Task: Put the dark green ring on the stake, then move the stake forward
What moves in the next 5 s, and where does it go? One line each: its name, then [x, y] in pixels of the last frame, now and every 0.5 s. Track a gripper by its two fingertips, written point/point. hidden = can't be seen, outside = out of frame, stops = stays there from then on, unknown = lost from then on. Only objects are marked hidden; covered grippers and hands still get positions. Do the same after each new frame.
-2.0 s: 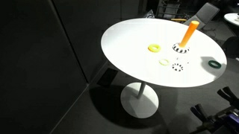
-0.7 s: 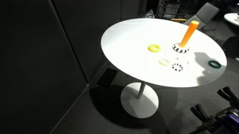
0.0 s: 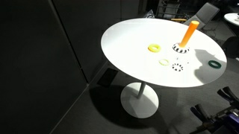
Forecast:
gripper: outside outside outside/[237, 41] [234, 44]/[226, 49] [229, 49]/[221, 53] [227, 50]/[219, 54] [221, 53]/[214, 58] [220, 58]/[212, 63] [218, 59]/[211, 64] [217, 61]/[210, 65] [214, 62]/[209, 65]

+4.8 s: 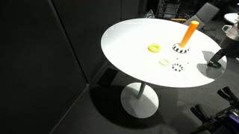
dark green ring: [215, 65] [216, 59] [218, 52] [218, 46] [216, 37] [212, 28] [208, 21] [201, 19] [199, 20] [197, 21] [196, 22]
gripper: [215, 62]/[209, 66] [214, 60]/[209, 64] [217, 52]/[212, 55] [217, 43]/[211, 46] [214, 35]/[209, 37] [212, 26]/[206, 28] [207, 19]/[201, 21] [201, 18]/[195, 19] [198, 19]/[192, 20] [197, 20]/[191, 20] [197, 21]/[191, 22]

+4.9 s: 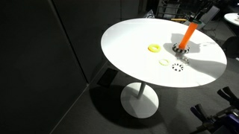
dark green ring: [196, 22] [196, 22] [196, 23] [192, 30] [185, 43] [183, 46] [185, 46] [188, 47] [193, 48] [198, 50] [203, 51]
orange stake with striped base: [186, 38] [186, 38] [187, 38] [187, 38] [187, 38] [187, 38] [189, 38] [192, 39] [198, 40] [203, 41] [209, 42]
gripper: [196, 21]/[190, 22] [198, 21]/[191, 22] [198, 21]/[191, 23] [198, 21]/[190, 24] [201, 21]/[191, 24] [199, 25]/[191, 27] [198, 27]/[193, 28] [202, 27]/[198, 28] [208, 28]/[204, 29] [216, 30]/[212, 31] [221, 31]/[217, 33]

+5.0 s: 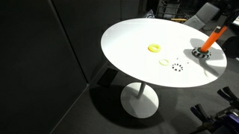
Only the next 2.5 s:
gripper: [221, 31]/[217, 33] [230, 27]/[220, 30] outside/[233, 22] outside outside outside

